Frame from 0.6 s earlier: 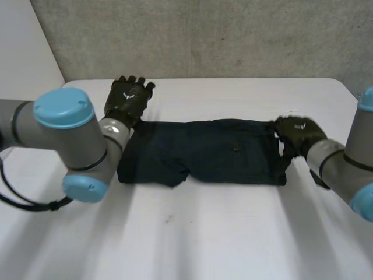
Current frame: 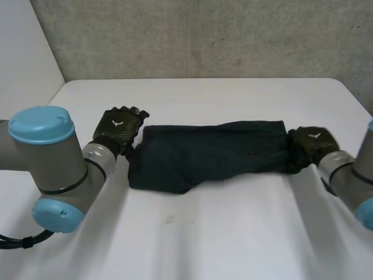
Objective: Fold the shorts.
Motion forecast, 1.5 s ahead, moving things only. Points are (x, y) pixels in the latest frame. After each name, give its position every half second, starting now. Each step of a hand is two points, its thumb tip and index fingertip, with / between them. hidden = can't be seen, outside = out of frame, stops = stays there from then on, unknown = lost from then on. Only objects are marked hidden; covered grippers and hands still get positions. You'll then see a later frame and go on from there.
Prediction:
dark shorts: (210, 154) (219, 156) (192, 164) (192, 168)
left robot hand: (132, 158)/(147, 114) (124, 160)/(135, 106) (128, 119)/(134, 60) (160, 192)/(168, 155)
right robot hand: (292, 167)/(290, 136) (245, 131)/(223, 105) (192, 137)/(171, 79) (219, 181)/(210, 140)

